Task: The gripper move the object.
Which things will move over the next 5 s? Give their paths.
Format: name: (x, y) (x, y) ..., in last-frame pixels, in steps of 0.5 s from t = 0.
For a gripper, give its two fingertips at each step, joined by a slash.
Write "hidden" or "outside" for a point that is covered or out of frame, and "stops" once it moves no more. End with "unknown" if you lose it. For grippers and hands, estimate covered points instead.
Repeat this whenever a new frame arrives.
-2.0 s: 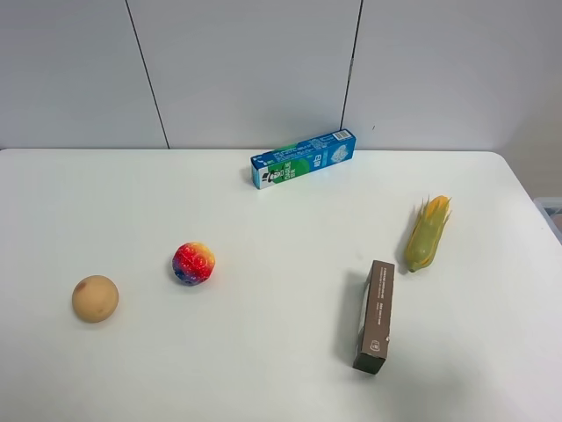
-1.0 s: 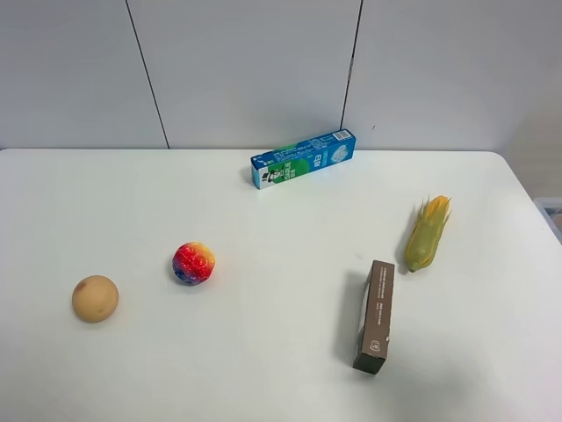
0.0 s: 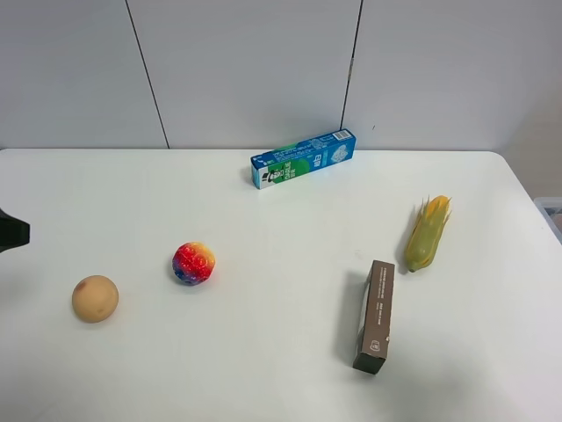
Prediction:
tan round fruit: (95, 299) (95, 299) (95, 299) (95, 299) (95, 299) (93, 300) (90, 300) (83, 238) (111, 158) (211, 135) (273, 182)
black robot gripper: (28, 235)/(2, 212) (83, 251)/(67, 222) (112, 276)/(103, 250) (116, 293)/(108, 269) (117, 301)/(113, 277) (118, 300)/(114, 280) (119, 295)/(112, 281) (111, 237)/(102, 225) (135, 167)/(126, 152) (234, 150)/(226, 131) (300, 196)/(290, 174)

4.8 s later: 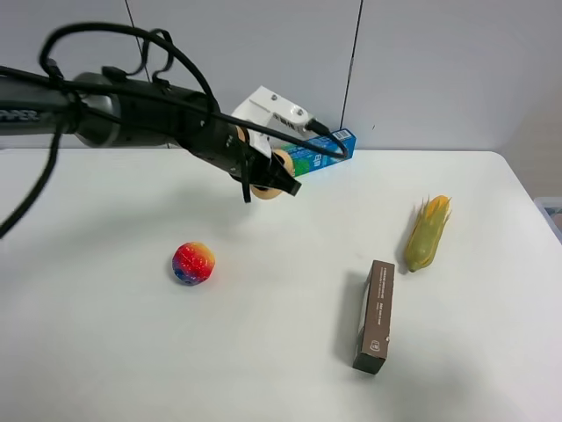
tan round fruit: (270, 174) (279, 200) (287, 226) (295, 223) stops
black robot gripper: (298, 189)/(286, 166) (306, 212)/(298, 190) (315, 236)/(309, 215) (315, 227)/(317, 210) (241, 131)/(241, 107) (69, 57)/(59, 25) outside outside outside outside outside

